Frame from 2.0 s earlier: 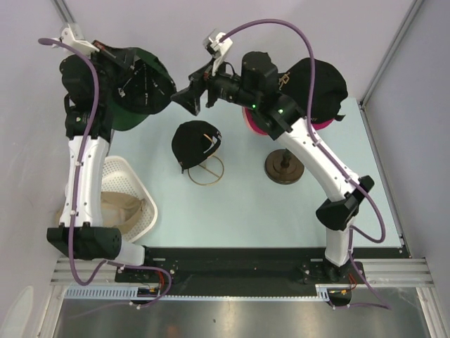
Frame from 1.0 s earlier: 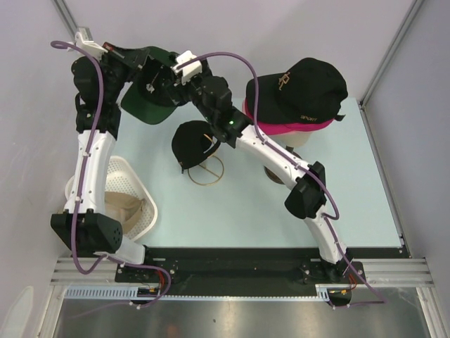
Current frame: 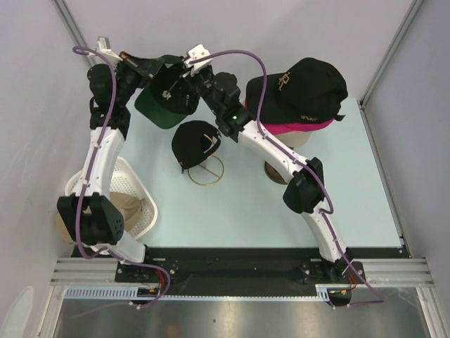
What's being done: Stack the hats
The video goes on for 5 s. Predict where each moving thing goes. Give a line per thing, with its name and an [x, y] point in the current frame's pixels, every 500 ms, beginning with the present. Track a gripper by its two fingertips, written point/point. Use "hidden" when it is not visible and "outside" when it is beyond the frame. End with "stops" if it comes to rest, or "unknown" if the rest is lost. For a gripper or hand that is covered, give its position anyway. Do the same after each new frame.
dark green cap: [167, 91] [175, 91] [183, 99] [185, 106] [196, 119] [197, 125] [197, 131] [198, 137] [203, 139] [207, 140] [210, 141]
robot's left gripper: [162, 60]/[162, 60] [169, 53]/[169, 53] [175, 85]/[175, 85] [176, 96]/[179, 94] [171, 112]/[178, 109] [152, 119]/[166, 112] [157, 130]/[170, 121] [164, 130]/[175, 120] [169, 129]/[177, 121] [186, 136]/[195, 129] [187, 138]/[198, 132]
robot's right gripper: [184, 60]/[186, 59] [190, 58]/[190, 58] [186, 78]/[186, 78] [190, 90]/[190, 90] [186, 108]/[186, 108] [181, 127]/[181, 127] [190, 139]/[190, 139] [201, 142]/[201, 142] [207, 144]/[207, 144] [211, 153]/[214, 148] [219, 160]/[228, 149]

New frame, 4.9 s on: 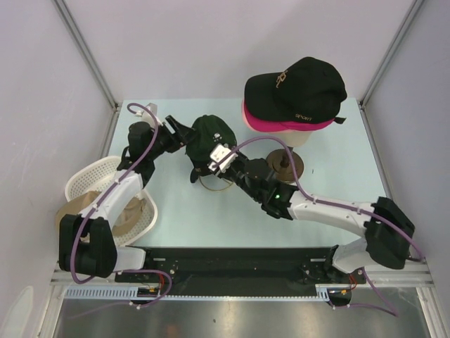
robot's left gripper: [187, 137]/[198, 131] [187, 138]/[198, 132] [186, 140]/[197, 134] [185, 142]/[197, 135] [183, 150]/[195, 143] [182, 150]/[194, 144] [170, 138]/[185, 132] [127, 165]/[148, 150] [123, 198]/[141, 184] [132, 207]/[148, 193] [106, 221]/[120, 197]
robot's right gripper: [215, 158]/[223, 148] [215, 153]/[226, 142] [211, 159]/[222, 154] [221, 159]/[231, 156] [229, 169]/[237, 167] [225, 165]/[237, 162] [222, 151]/[235, 150] [228, 156]/[241, 155] [220, 155]/[242, 150] [219, 138]/[243, 135] [223, 135]/[247, 131]

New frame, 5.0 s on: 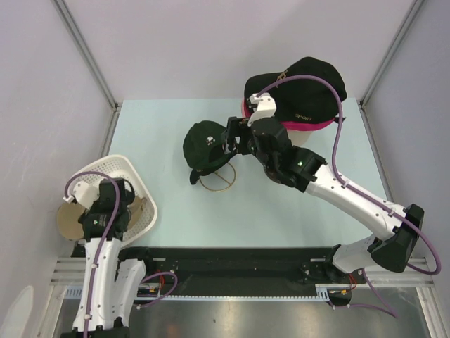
tan cap: [101, 216] [100, 218] [98, 206] [98, 138] [126, 129] [124, 131] [120, 133] [122, 135] [120, 121] [129, 117] [138, 114]
robot's left gripper: [106, 221]/[120, 197] [116, 240]/[122, 215] [117, 218]/[117, 218] [103, 162]/[103, 162] [127, 144]/[127, 144] [123, 155]/[123, 155] [115, 157]/[115, 157] [119, 157]/[119, 157] [120, 143]/[120, 143] [120, 135]/[120, 135] [129, 140]/[138, 129]
robot's right gripper: [223, 135]/[247, 131] [226, 132]/[250, 128] [252, 107]/[278, 104] [238, 105]/[261, 88] [184, 143]/[199, 118] [135, 137]/[157, 119] [144, 150]/[168, 135] [152, 158]/[176, 142] [160, 135]/[186, 126] [169, 138]/[182, 134] [176, 116]/[176, 116]

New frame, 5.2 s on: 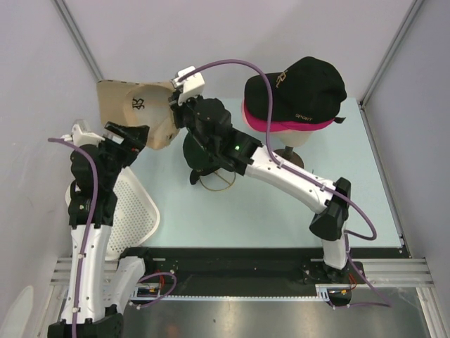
tan cap: [141, 113] [167, 125] [168, 115] [167, 118] [169, 114] [175, 107] [189, 99] [203, 93] [203, 115] [203, 124] [203, 132]
robot's left gripper: [134, 142]/[146, 126] [147, 146]/[158, 129] [149, 129]/[164, 122] [159, 128]/[169, 127] [160, 125]/[160, 125] [154, 116]/[154, 116] [169, 109]/[169, 109] [181, 112]/[184, 112] [166, 136]/[186, 139] [161, 150]/[182, 145] [165, 137]/[182, 128]
robot's right gripper: [171, 98]/[172, 98] [168, 88]/[168, 88] [166, 79]/[166, 79] [164, 83]/[164, 83] [162, 84]/[162, 84] [164, 78]/[164, 78] [181, 86]/[181, 86] [190, 99]/[190, 99] [198, 117]/[198, 117] [198, 144]/[198, 144] [210, 148]/[210, 148]

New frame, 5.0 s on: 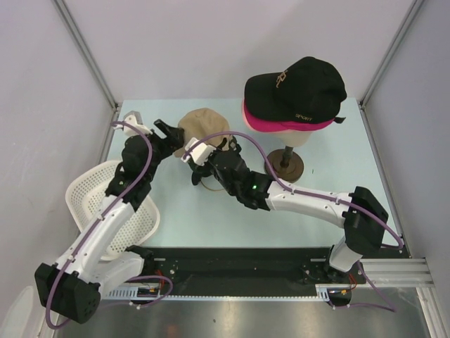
robot's left gripper: [164, 139]/[181, 129] [191, 136]/[202, 134] [189, 139]/[201, 138] [163, 142]/[181, 138] [170, 148]/[186, 143] [172, 149]/[187, 143] [170, 147]/[186, 142] [169, 148]/[185, 142] [144, 139]/[166, 132] [110, 157]/[135, 145] [101, 173]/[128, 161]
robot's right gripper: [209, 148]/[209, 148] [214, 158]/[229, 143] [212, 130]/[230, 123] [199, 149]/[214, 144] [203, 146]/[217, 140] [205, 156]/[217, 148] [206, 163]/[218, 154] [205, 168]/[217, 159] [196, 168]/[215, 151] [251, 136]/[283, 127] [321, 152]/[352, 159]

